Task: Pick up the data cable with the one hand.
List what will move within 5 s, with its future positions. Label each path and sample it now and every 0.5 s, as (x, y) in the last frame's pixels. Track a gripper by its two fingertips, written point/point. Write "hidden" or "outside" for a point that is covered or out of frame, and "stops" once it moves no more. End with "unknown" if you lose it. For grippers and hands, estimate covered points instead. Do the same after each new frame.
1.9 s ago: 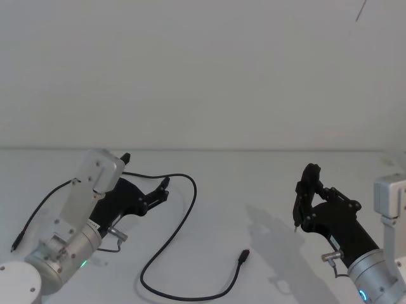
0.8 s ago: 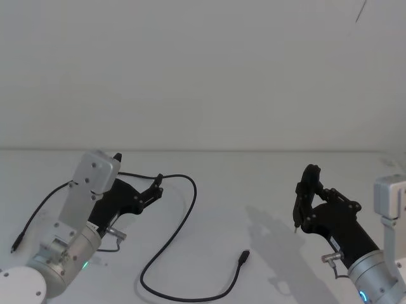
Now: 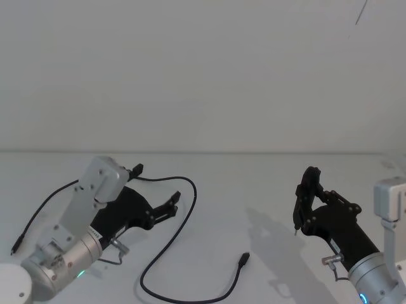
black data cable: (141, 229) (141, 229) (141, 229) (141, 229) (141, 229) (141, 229) (141, 229) (141, 229) (140, 227) (137, 224) (134, 221)
robot's left gripper: (144, 164)/(180, 192) (165, 186)/(195, 222) (185, 217)/(206, 263) (200, 258)/outside (203, 285)/outside (205, 260)/outside (207, 259)/outside (206, 264)/outside (202, 259)/(215, 302) (204, 266)/(211, 288) (204, 274)/(205, 278)

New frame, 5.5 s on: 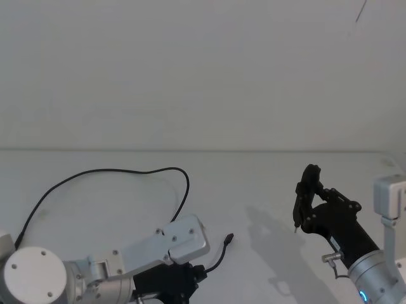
black data cable: (131, 218) (139, 214) stops
black test pen: (305, 196) (316, 187) (324, 169) (323, 149) (310, 150) (294, 159) (286, 161) (282, 162) (284, 159) stops
robot's left gripper: (205, 273)/(206, 277) (218, 260)/(219, 263) (210, 256)/(211, 260) (204, 258)/(204, 262) stops
robot's right gripper: (301, 185)/(314, 182) (311, 175)/(323, 172) (324, 154)/(336, 151) (328, 125)/(339, 123) (307, 134)/(317, 131) (291, 143)/(300, 140) (281, 146)/(290, 143) (279, 145)/(288, 143) (281, 142)/(290, 139) (284, 143)/(293, 141) (285, 143)/(293, 142)

